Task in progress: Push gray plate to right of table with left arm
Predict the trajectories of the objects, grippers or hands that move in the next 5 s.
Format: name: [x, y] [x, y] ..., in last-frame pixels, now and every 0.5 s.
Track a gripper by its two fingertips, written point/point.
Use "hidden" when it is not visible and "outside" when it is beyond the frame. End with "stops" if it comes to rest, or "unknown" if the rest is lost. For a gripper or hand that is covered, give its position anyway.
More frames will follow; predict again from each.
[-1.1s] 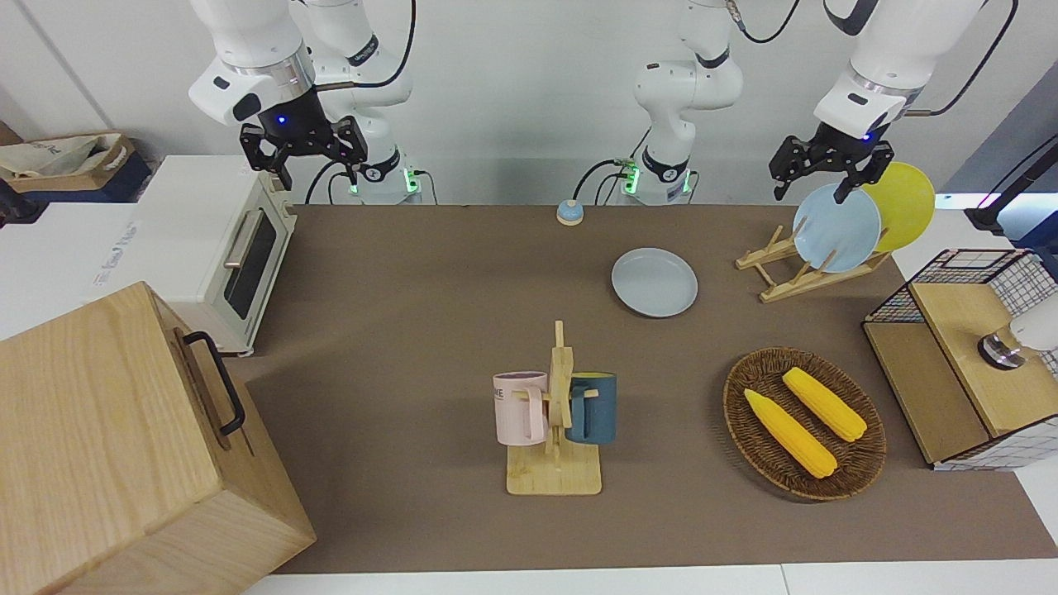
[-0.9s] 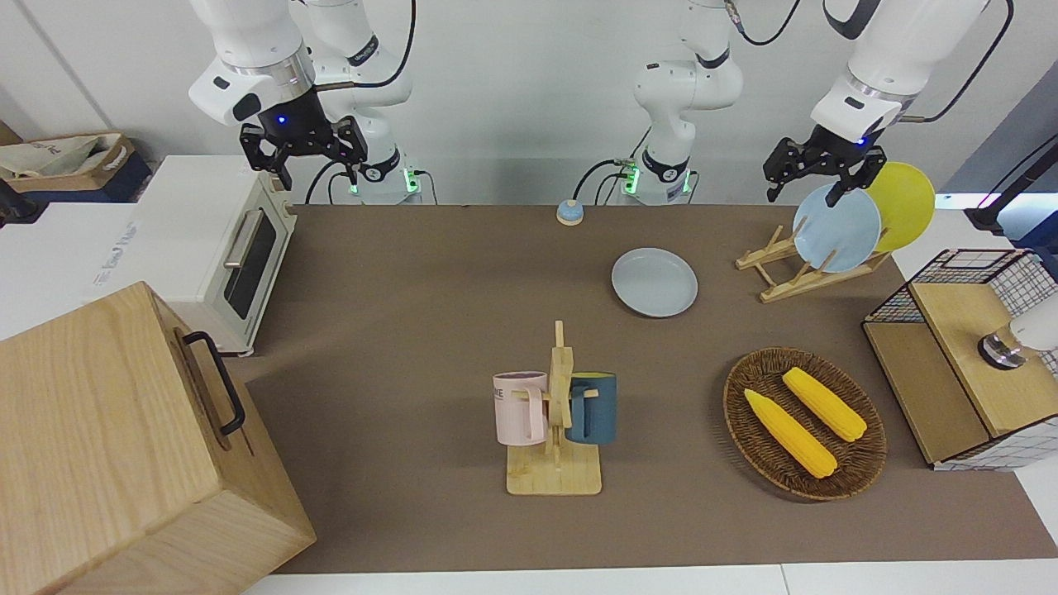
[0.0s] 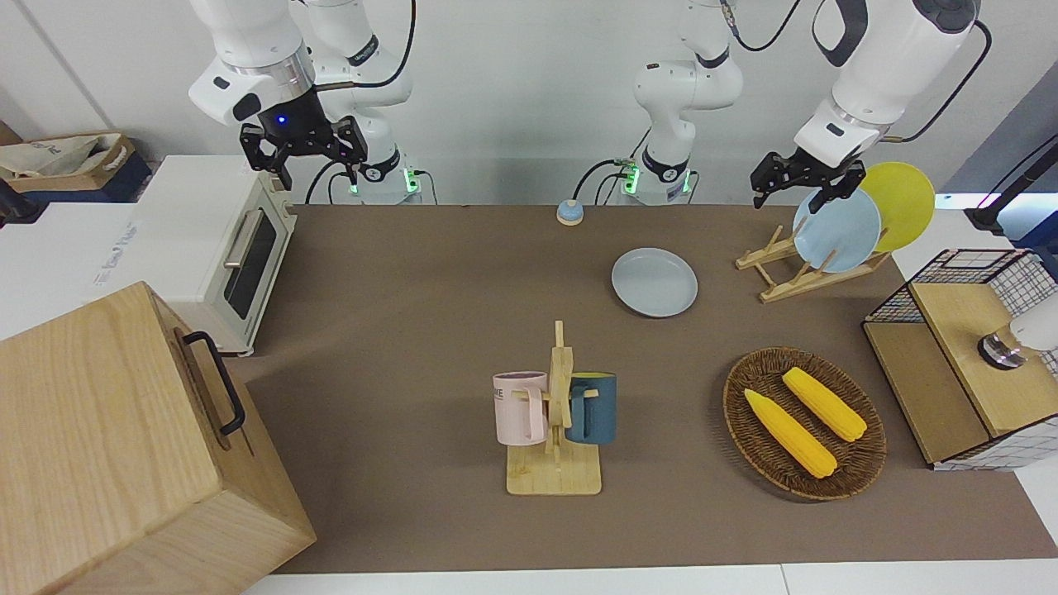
gray plate: [655, 281] [655, 281] [655, 281] [655, 281] [655, 281] [655, 282] [656, 283] [646, 284] [600, 288] [568, 289] [498, 293]
right gripper: [757, 207]/[813, 212] [733, 227]/[785, 232] [724, 235]/[774, 240] [700, 255]/[746, 259] [676, 276]/[719, 279] [683, 280]/[708, 282] [690, 284]/[697, 286] [680, 287]/[685, 287] [635, 289]/[640, 291] [604, 291]/[609, 292] [534, 291]/[539, 292]

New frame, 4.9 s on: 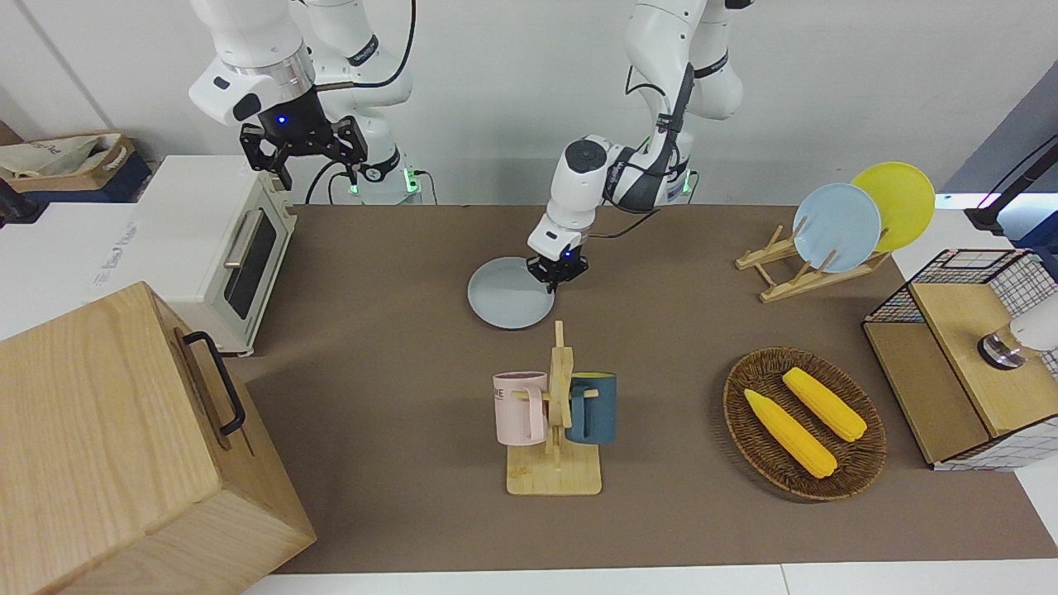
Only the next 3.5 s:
gray plate: [511, 293] [463, 294] [436, 296] stops
right gripper: [547, 291]/[552, 293] [501, 291]/[506, 291] [476, 293]/[481, 293] [474, 300]/[505, 298] [493, 300]/[536, 298] [555, 288]/[602, 288] [658, 261]/[710, 265] [722, 243]/[779, 250]

